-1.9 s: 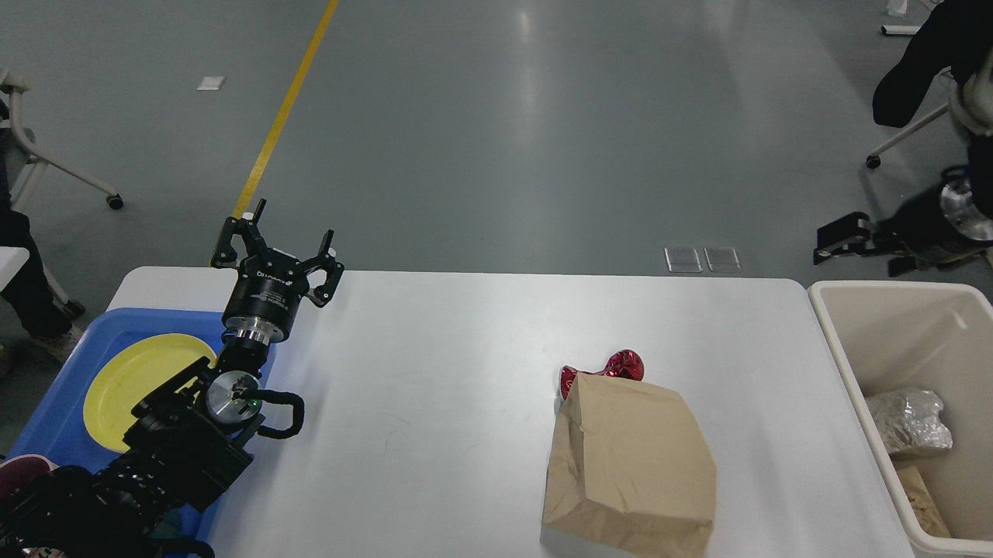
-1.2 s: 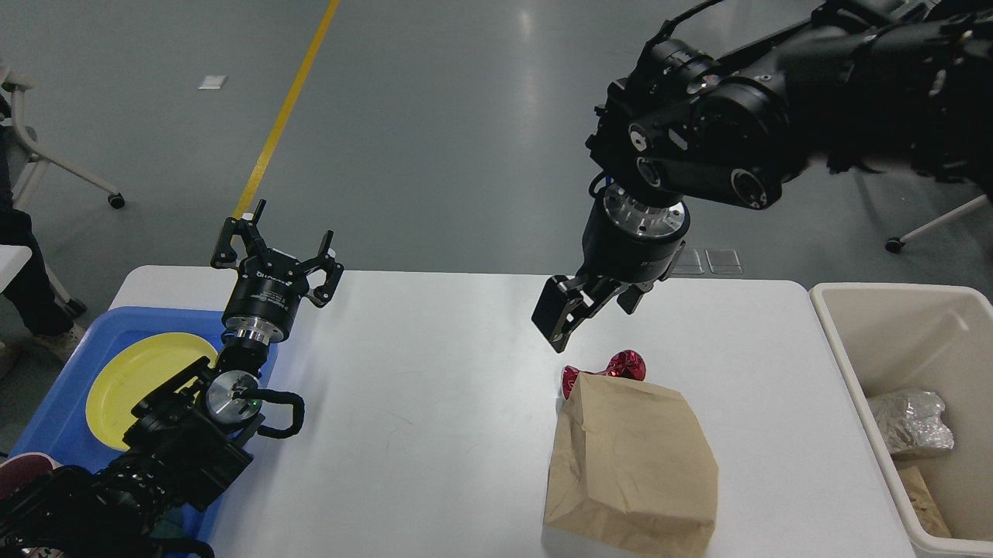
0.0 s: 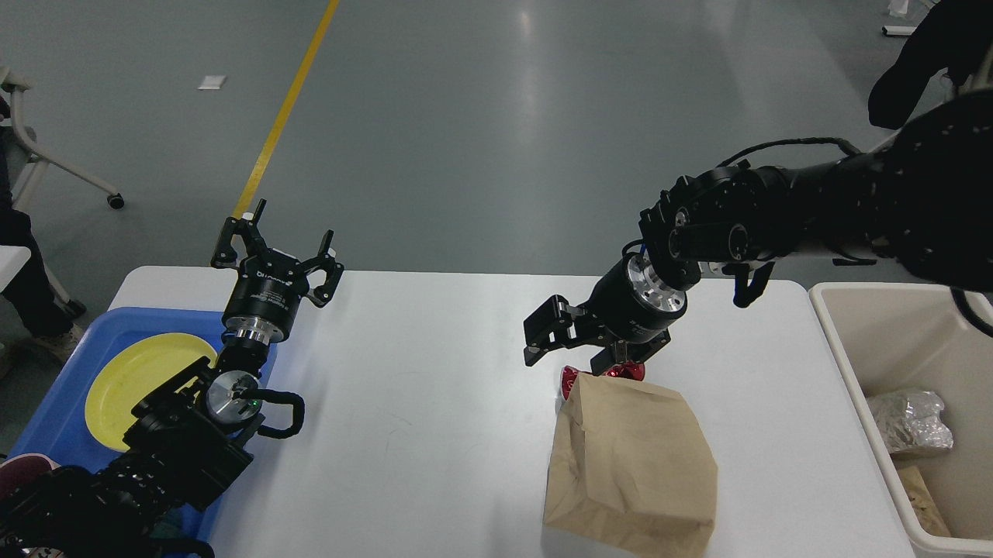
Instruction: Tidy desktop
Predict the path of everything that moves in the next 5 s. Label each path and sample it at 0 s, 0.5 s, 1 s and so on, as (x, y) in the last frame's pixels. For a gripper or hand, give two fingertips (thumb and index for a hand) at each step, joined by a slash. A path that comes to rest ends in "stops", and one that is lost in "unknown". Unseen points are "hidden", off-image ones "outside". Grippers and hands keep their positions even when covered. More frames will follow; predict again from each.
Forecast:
brown paper bag: (630, 465) (630, 465) (630, 465) (629, 466) (652, 449) (693, 340) (813, 282) (936, 236) (949, 287) (953, 343) (915, 439)
crushed red can: (602, 375) hidden (602, 375) (601, 372) (598, 370) (582, 342) (575, 329) (569, 319) stops
robot's right gripper: (525, 362)/(586, 370) (551, 405)/(608, 412) (562, 425)/(617, 432) (585, 435)/(594, 436) (618, 414)/(618, 414) (689, 288)/(689, 288) (828, 187)/(828, 187) (959, 187)/(959, 187) outside outside outside

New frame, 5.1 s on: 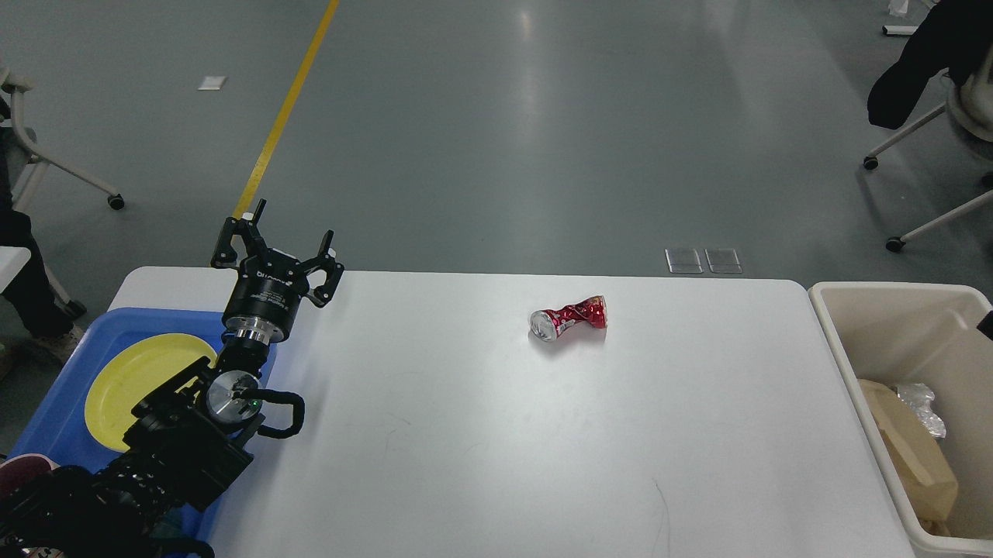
robot's right gripper: (988, 313)/outside (937, 179)/(991, 213) outside/(783, 26) (552, 64)/(599, 108) (506, 189)/(555, 222) (524, 269)/(571, 295) (570, 257)/(621, 265) (574, 295)/(625, 302) (572, 276)/(623, 285) (607, 204)/(662, 200) (550, 246)/(600, 218)

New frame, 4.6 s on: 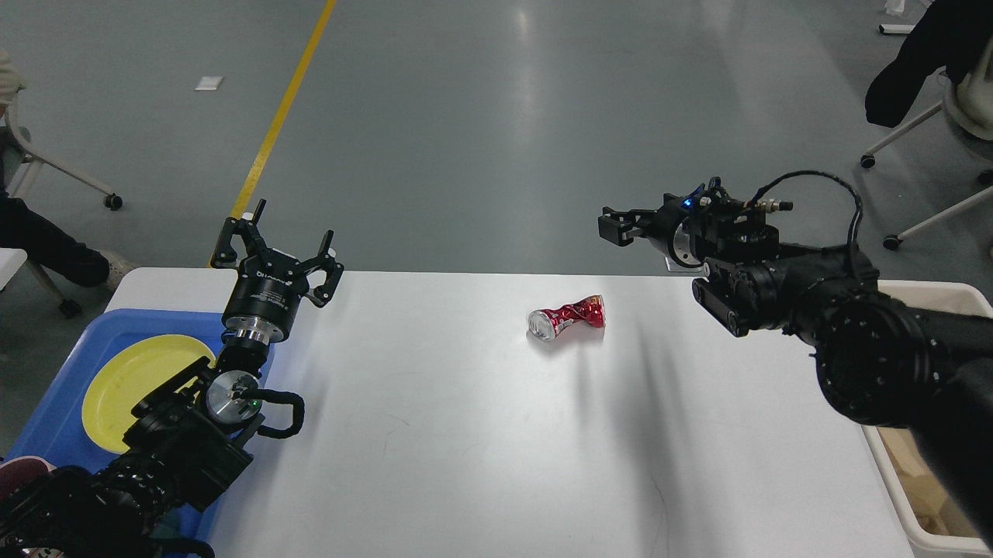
crushed red can: (569, 319) (569, 319) (569, 319) (569, 319) (569, 319) (602, 363) (637, 427) (639, 442) stops
hand on the left: outside outside outside (194, 184)/(201, 202) (475, 250)/(483, 288) (587, 334)/(588, 356) (628, 323)/(615, 344) (655, 218)/(642, 223) (674, 99)/(666, 112) (708, 23)/(704, 39) (741, 14)/(732, 28)
hand on the right: outside outside outside (164, 57)/(177, 67) outside (532, 45)/(545, 57) outside outside outside (866, 112)/(863, 125) (904, 76)/(901, 92)
robot's right gripper: (606, 208)/(662, 198) (538, 253)/(586, 222) (514, 283)/(556, 241) (463, 228)/(520, 231) (470, 198)/(510, 243) (535, 203)/(558, 255) (642, 233)/(669, 282) (641, 277)/(699, 279) (619, 382)/(671, 349) (596, 414)/(646, 389) (612, 427)/(665, 414)

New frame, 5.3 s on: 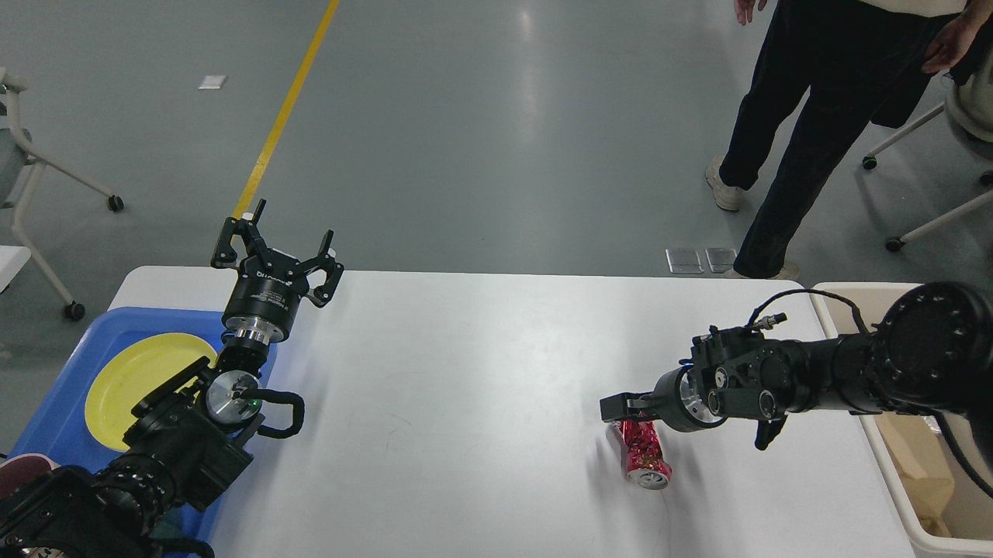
crushed red can: (639, 442) (639, 442) (639, 460) (668, 424) (781, 298) (869, 248) (916, 275) (941, 334) (911, 388) (929, 418) hidden
robot's right gripper: (604, 413)/(658, 410) (613, 418)/(652, 422) (633, 443)/(633, 443) (656, 408)/(656, 408) (769, 281)/(769, 281) (872, 218)/(872, 218) (926, 245)/(926, 245) (958, 313)/(958, 313) (937, 311)/outside (897, 256)/(964, 277) (605, 147)/(654, 170)

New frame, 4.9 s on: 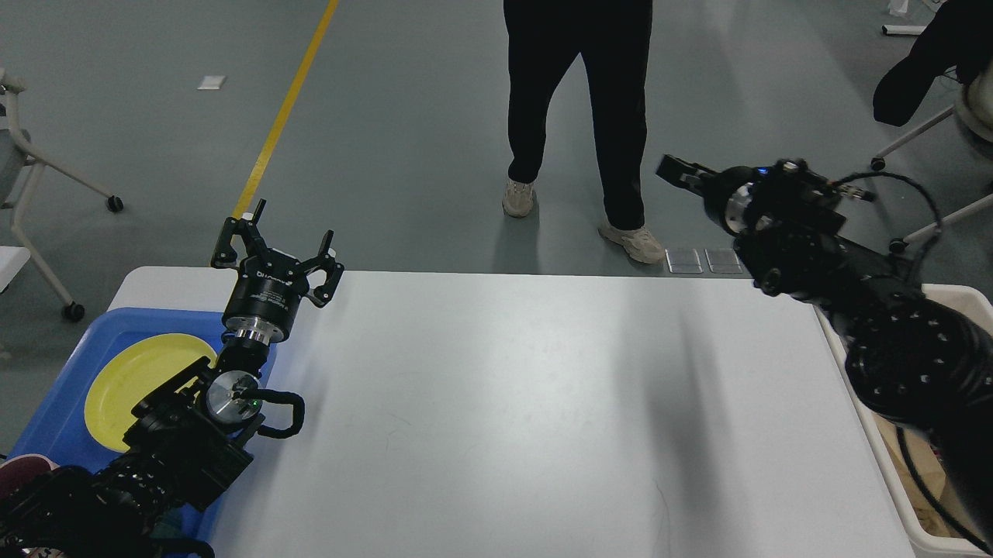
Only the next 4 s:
brown paper bag: (901, 443) hidden hidden (901, 443) (901, 443) (901, 443) hidden (953, 380) (953, 372)
hand on the left: outside outside outside (664, 5)/(664, 16) (692, 19)/(691, 29) (741, 135)/(744, 150) (875, 336)/(889, 355) (902, 340)/(922, 361) (895, 321)/(919, 349)
robot's right gripper: (661, 159)/(713, 177) (592, 89)/(601, 147) (688, 69)/(661, 130) (781, 97)/(733, 149) (820, 135)/(772, 185) (771, 197)/(751, 251) (730, 211)/(719, 265) (715, 220)/(704, 274) (713, 233)/(703, 286)

